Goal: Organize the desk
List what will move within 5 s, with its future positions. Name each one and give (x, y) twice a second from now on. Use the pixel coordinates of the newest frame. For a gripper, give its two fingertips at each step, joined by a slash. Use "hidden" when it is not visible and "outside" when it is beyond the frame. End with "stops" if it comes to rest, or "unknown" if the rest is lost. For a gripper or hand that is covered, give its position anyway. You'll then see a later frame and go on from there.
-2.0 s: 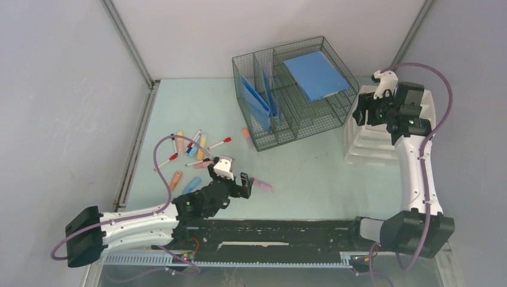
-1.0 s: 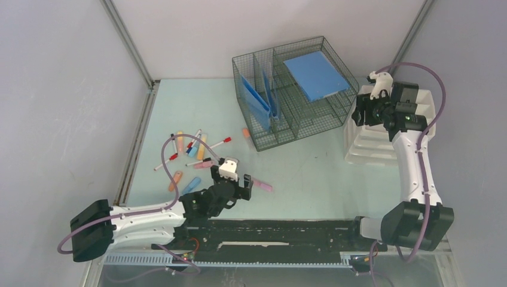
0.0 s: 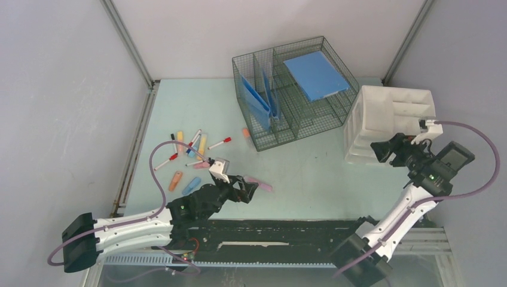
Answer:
robot's right gripper: (373, 143)/(389, 143) (384, 154)/(393, 159) (387, 148)/(394, 154) (393, 139)/(395, 148) (389, 136)/(389, 147) (390, 134)/(389, 144) (389, 130)/(387, 141) (392, 127)/(390, 135) (397, 132)/(394, 139) (397, 145)/(394, 153) (396, 154)/(397, 163)

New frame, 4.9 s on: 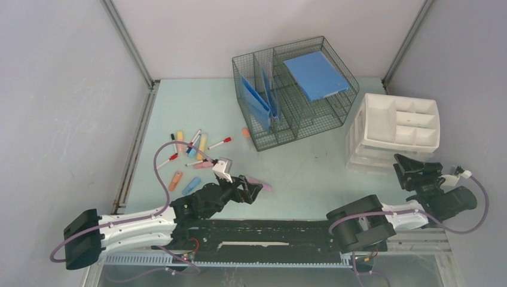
white plastic drawer organizer: (392, 133) (392, 133) (392, 133) (388, 133) (372, 134) (349, 138) stops
clear plastic drawer: (381, 151) (381, 151) (381, 151) (377, 151) (363, 151) (341, 155) stops
robot's left gripper: (244, 179)/(261, 184) (256, 173)/(274, 180) (250, 176)/(267, 183) (245, 179)/(261, 186) (245, 178)/(260, 185) (245, 179)/(261, 185) (263, 180)/(276, 187) (305, 170)/(316, 171) (329, 165)/(339, 160) (332, 160)/(340, 154) (336, 158)/(342, 152)
robot's right gripper: (398, 154)/(397, 163) (368, 146)/(383, 145) (351, 123)/(372, 118) (355, 123)/(375, 120) (327, 126)/(343, 122) (301, 135)/(314, 127) (336, 141)/(354, 127) (342, 150)/(355, 143) (339, 151)/(352, 143) (351, 144)/(363, 139) (352, 144)/(364, 139)

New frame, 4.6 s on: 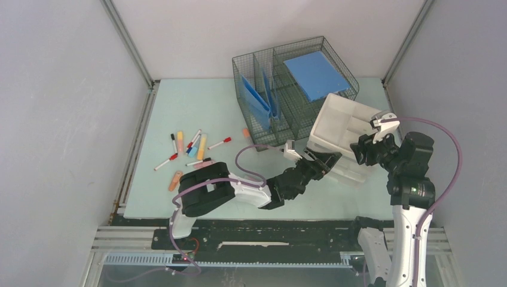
white plastic drawer organizer: (349, 138) (348, 138) (346, 139) (337, 143) (336, 143) (338, 142) (348, 141) (355, 139) stops
clear plastic drawer: (341, 155) (339, 155) (338, 156) (328, 161) (326, 162) (326, 162) (330, 162) stops
robot's left gripper: (333, 160)/(340, 153) (337, 158)/(341, 152) (335, 158)/(337, 155) (325, 167)/(327, 164) (324, 167)/(326, 164) (324, 167)/(326, 165) (321, 169)/(322, 167) (318, 167)/(320, 165) (309, 169)/(316, 167) (274, 168)/(289, 171) (233, 170)/(251, 170)
robot's right gripper: (351, 144)/(364, 139) (352, 144)/(364, 139) (351, 144)/(363, 140) (344, 148)/(360, 140) (330, 159)/(339, 145) (329, 157)/(333, 150) (336, 151)/(337, 151) (340, 147)/(342, 146) (341, 147)/(353, 136) (331, 163)/(342, 147) (325, 174)/(334, 156)

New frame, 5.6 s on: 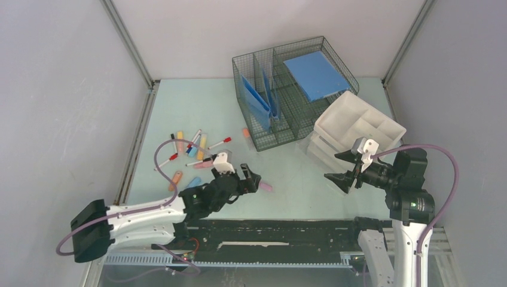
pink highlighter: (259, 183) (259, 183) (259, 183) (258, 183) (256, 183) (255, 183) (258, 183) (265, 178) (284, 164) (306, 148) (321, 148)
robot's left gripper: (239, 177)/(259, 175) (249, 179)/(270, 174) (251, 186)/(270, 181) (251, 184)/(265, 179) (254, 183)/(257, 182) (251, 180)/(254, 179) (255, 179)/(258, 179) (264, 177)/(266, 178) (283, 162)/(286, 163) (305, 146)/(308, 146) (320, 142)/(323, 142)

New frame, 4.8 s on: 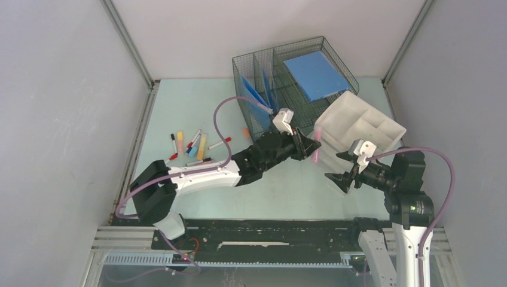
pink highlighter: (317, 144) (327, 155) (333, 164) (334, 168) stops
robot's left gripper: (317, 142)/(319, 143) (322, 140)/(329, 140) (310, 137)/(323, 138) (262, 141)/(277, 143) (226, 163)/(242, 162) (211, 164)/(227, 159) (202, 152)/(217, 145) (197, 151)/(208, 148) (196, 153)/(204, 151) (197, 155)/(206, 152) (201, 154)/(205, 153)

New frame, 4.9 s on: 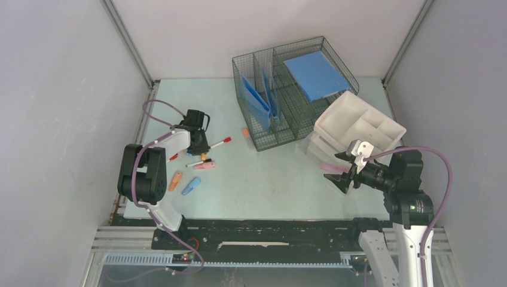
yellow-orange highlighter: (204, 148) (204, 148) (206, 148) (220, 148) (244, 156) (265, 164) (287, 167) (303, 171) (310, 172) (314, 172) (315, 173)
robot's left gripper: (202, 153)/(205, 153) (202, 155)/(204, 154) (205, 151)/(205, 151) (224, 157)/(224, 157) (247, 163)/(247, 163) (266, 174)/(266, 174) (287, 176)/(287, 176) (303, 179)/(303, 179) (309, 180)/(309, 180) (312, 181)/(312, 181) (315, 180)/(315, 180)
robot's right gripper: (324, 173)/(334, 155) (325, 173)/(335, 154) (325, 173)/(335, 154) (324, 174)/(334, 155) (320, 180)/(328, 159) (317, 187)/(323, 164) (315, 191)/(319, 168) (310, 183)/(315, 164) (309, 174)/(315, 159) (307, 172)/(313, 160) (308, 171)/(310, 166)

